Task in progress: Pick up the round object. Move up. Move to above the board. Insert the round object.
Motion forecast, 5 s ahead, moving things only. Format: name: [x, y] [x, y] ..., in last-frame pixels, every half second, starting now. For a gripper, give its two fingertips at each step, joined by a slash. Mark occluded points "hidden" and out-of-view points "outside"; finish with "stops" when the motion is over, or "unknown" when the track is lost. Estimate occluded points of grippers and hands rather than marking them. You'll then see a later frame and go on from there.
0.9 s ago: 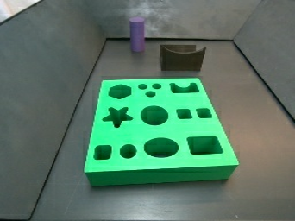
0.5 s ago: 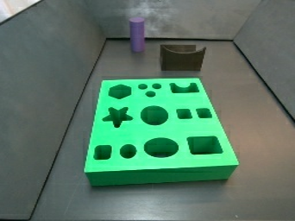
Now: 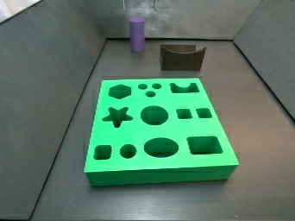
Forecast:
purple cylinder: [137, 35] [137, 35] [137, 35] [134, 34] [132, 34] [132, 30] [132, 21] [134, 8] hidden hidden hidden
gripper: [155, 9]/[128, 10] [150, 20]/[124, 21] [148, 26]/[124, 27] [141, 29]/[130, 30] [139, 27]/[129, 28] [138, 26]/[127, 26] [138, 14]/[127, 15] [140, 1]/[129, 1] outside outside outside

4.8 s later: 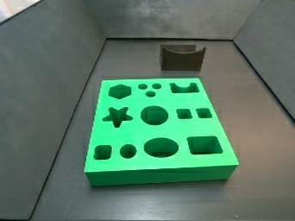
purple cylinder: hidden hidden hidden hidden hidden hidden hidden [158, 53] [159, 67] [159, 81] [157, 91]
gripper: outside outside outside outside outside outside [167, 15]/[139, 15] [176, 41]/[149, 40] [178, 53]/[154, 53] [176, 73]/[153, 72] [167, 88]/[145, 86]

